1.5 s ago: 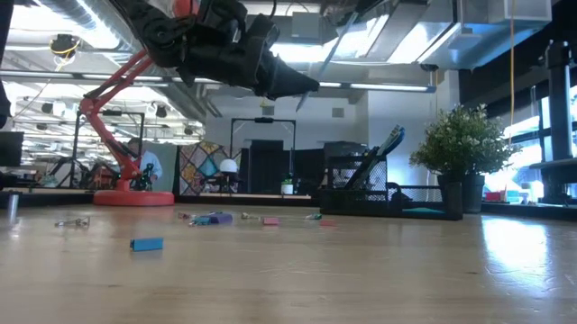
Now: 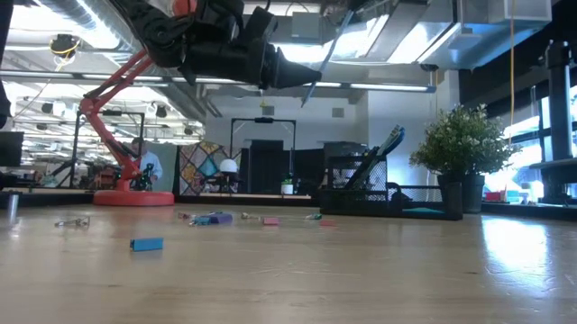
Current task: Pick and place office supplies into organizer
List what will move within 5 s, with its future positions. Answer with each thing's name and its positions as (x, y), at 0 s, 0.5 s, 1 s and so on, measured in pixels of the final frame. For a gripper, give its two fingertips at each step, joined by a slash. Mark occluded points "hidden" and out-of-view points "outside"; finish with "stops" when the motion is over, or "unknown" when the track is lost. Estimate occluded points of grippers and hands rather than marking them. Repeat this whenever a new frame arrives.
light blue pen: (327, 58) (343, 73) (359, 89) (368, 108) (367, 134) (366, 157) (366, 163) stops
robot's left gripper: (322, 78)/(322, 77) (318, 89)/(320, 88) (313, 101)/(314, 100) (315, 100)/(316, 98) (316, 101)/(316, 98) (315, 104)/(315, 100) (309, 120)/(308, 117) (303, 130)/(296, 127) (278, 135)/(276, 130) (298, 88)/(299, 59) (287, 87)/(287, 61)
robot's right gripper: (354, 3)/(354, 4) (366, 22)/(366, 23) (386, 26)/(386, 27) (384, 72)/(384, 73) (383, 111)/(383, 112) (384, 114)/(384, 114) (382, 82)/(385, 87) (382, 92)/(380, 99) (400, 140)/(397, 143) (407, 143)/(404, 146) (410, 148)/(405, 150)

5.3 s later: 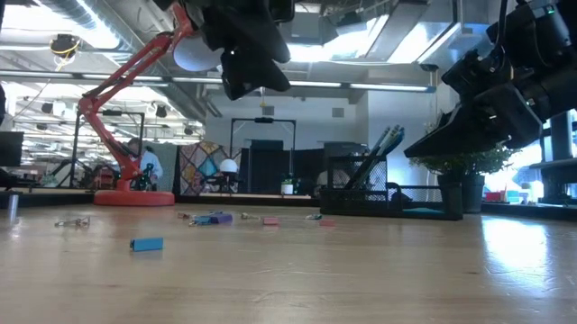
purple binder clip: (220, 218) (220, 218) (220, 218) (220, 218) (220, 218) (220, 218) (220, 218) (220, 218) (220, 218) (230, 212) (302, 173)
robot's left gripper: (288, 89)/(289, 64) (256, 127)/(269, 110) (244, 143)/(260, 136) (220, 182)/(241, 182) (217, 193)/(239, 195) (204, 217)/(228, 219) (210, 219)/(233, 221) (219, 220)/(241, 221) (217, 219)/(235, 221) (220, 218)/(227, 219) (296, 174)/(300, 174)

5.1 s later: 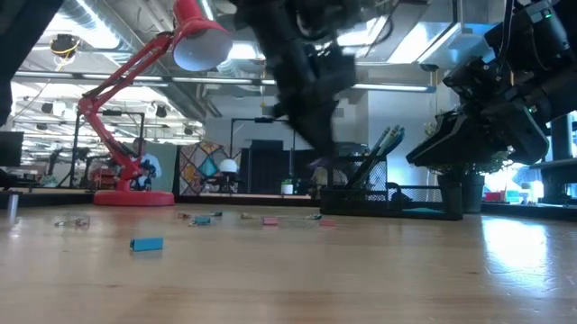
purple binder clip: (322, 162) (353, 153) (348, 174) (346, 176) stops
robot's left gripper: (329, 156)/(333, 156) (356, 141)/(359, 141) (353, 176)/(356, 177) (352, 188)/(356, 190) (354, 186)/(360, 189) (343, 177)/(348, 180) (338, 165)/(347, 162) (328, 169)/(344, 165) (319, 183)/(332, 180) (317, 188)/(330, 187) (310, 207)/(323, 209)

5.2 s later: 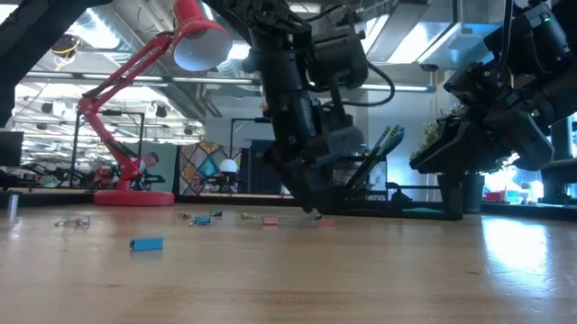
teal binder clip: (314, 217) (314, 217) (315, 217) (316, 217) (316, 217) (328, 200) (353, 170) (367, 160) hidden hidden hidden
robot's left gripper: (309, 211)/(322, 213) (307, 224)/(317, 228) (310, 226)/(315, 228) (310, 226)/(314, 228) (314, 218)/(318, 219) (334, 198)/(337, 199) (354, 169)/(357, 169) (366, 158)/(370, 159) (359, 178)/(364, 179) (349, 174)/(356, 176) (362, 167)/(373, 160)
robot's right gripper: (418, 166)/(411, 163) (418, 166)/(411, 163) (418, 166)/(411, 163) (411, 144)/(406, 143) (438, 134)/(431, 135) (452, 120)/(443, 122) (454, 126)/(445, 128) (455, 127)/(445, 129) (456, 130)/(446, 132) (458, 133)/(448, 135) (459, 136)/(449, 137)

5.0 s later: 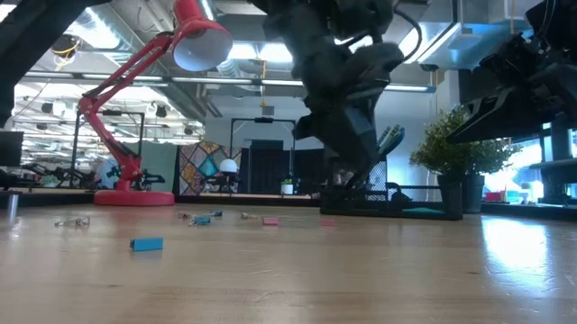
robot's left gripper: (362, 167)/(373, 160) (412, 140)/(424, 130) (415, 139)/(429, 127) (351, 171)/(366, 165) (319, 196)/(335, 195) (319, 204)/(337, 203) (318, 228)/(336, 227) (317, 229)/(334, 229) (316, 229)/(332, 229) (316, 227)/(329, 228) (319, 228)/(324, 228)

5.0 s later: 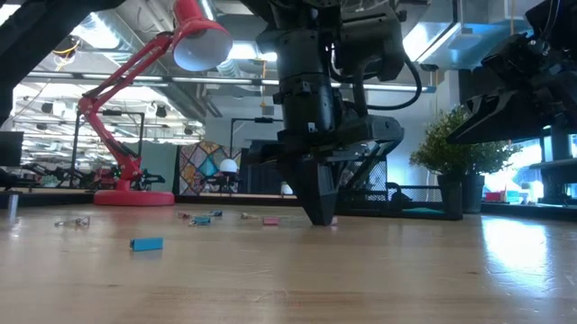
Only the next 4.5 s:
robot's left gripper: (319, 228)/(324, 228) (318, 228)/(322, 228) (318, 228)/(319, 228) (323, 208)/(323, 208) (325, 206)/(329, 206) (348, 201)/(367, 195) (372, 191)/(398, 181) (327, 185)/(354, 181) (325, 201)/(351, 200) (301, 220)/(325, 222)

